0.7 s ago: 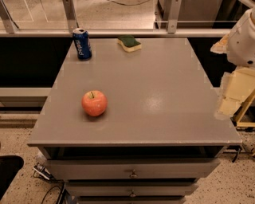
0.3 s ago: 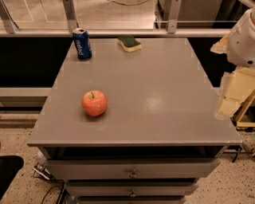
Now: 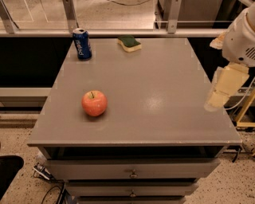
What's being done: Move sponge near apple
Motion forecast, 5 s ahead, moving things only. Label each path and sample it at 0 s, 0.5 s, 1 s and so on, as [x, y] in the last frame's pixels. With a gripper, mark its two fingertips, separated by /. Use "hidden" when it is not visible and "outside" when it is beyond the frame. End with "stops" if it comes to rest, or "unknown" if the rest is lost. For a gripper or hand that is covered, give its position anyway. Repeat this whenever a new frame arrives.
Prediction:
robot gripper: [209, 108]/[210, 45] [184, 92]/[202, 42] [163, 78]/[189, 38] [149, 68]/[178, 34] [144, 62]/[176, 30] [139, 56]/[172, 25] [135, 48]/[166, 21] [131, 44]/[160, 19] [125, 43]/[153, 21] [119, 45]/[147, 25] [115, 49]/[141, 30]

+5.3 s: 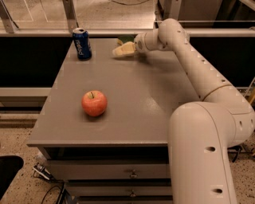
green and yellow sponge: [129, 43] [128, 43] [127, 42] [126, 42] [126, 41] [129, 38] [141, 31] [151, 31] [154, 39] [148, 59] [142, 78]
robot gripper: [114, 53]/[138, 35] [116, 52]/[137, 37] [118, 50]/[134, 39] [119, 49]/[133, 40] [121, 48]/[133, 40] [125, 45]/[138, 37] [137, 40]/[151, 31] [146, 42]/[162, 30] [149, 51]/[166, 37] [144, 71]/[160, 57] [139, 91]/[154, 77]

